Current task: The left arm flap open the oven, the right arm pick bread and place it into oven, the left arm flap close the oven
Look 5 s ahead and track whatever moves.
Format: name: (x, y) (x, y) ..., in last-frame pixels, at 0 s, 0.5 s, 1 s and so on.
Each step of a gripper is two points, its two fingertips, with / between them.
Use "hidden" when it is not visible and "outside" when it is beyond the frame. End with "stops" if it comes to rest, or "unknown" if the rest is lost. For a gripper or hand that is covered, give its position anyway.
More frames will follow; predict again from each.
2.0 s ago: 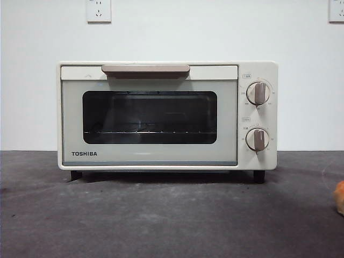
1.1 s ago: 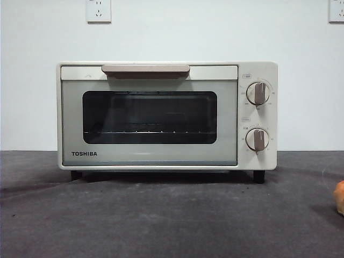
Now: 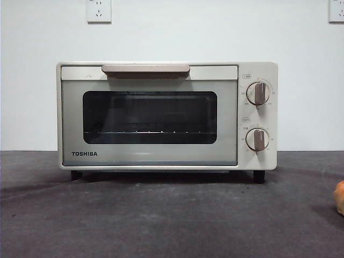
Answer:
golden bread: (341, 198) (341, 198) (341, 198) (341, 198) (341, 198) (340, 171) (334, 77) hidden hidden hidden hidden
left gripper: outside outside outside outside outside outside (82, 17)/(89, 10) (106, 37)/(111, 32) (128, 60)/(132, 57) (132, 66)/(136, 63) (132, 73)/(136, 70)
right gripper: outside outside outside (339, 170)/(343, 166) (342, 205)/(343, 202) (343, 179)/(343, 179) (340, 85)/(343, 87) outside outside outside outside

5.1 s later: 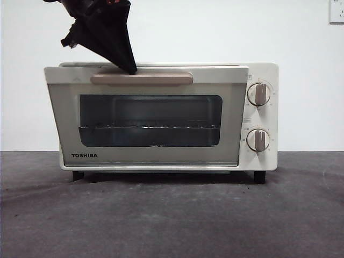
oven door with glass window: (147, 116) (143, 124) (139, 153) (138, 181) stops
golden bread: hidden hidden hidden hidden (241, 27) (219, 57) (181, 112) (175, 124) stops
left gripper: (132, 74)/(136, 71) (119, 100)/(124, 96) (105, 139)/(111, 133) (92, 117)/(99, 112) outside outside outside outside outside (9, 97)/(16, 93) outside
right gripper: outside outside outside outside (224, 17)/(259, 30) (205, 49)/(236, 60) (173, 104)/(196, 113) (165, 98)/(202, 118) (190, 48)/(235, 67) (242, 0)/(286, 5) outside

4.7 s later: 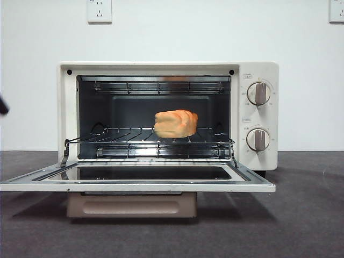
oven door with glass window: (138, 182) (138, 182) (138, 179) (140, 163) (148, 115) stops
left gripper: (3, 114)/(8, 111) outside outside (15, 174)/(20, 170) (56, 80)/(58, 77) (56, 50)/(58, 48) outside outside outside outside outside

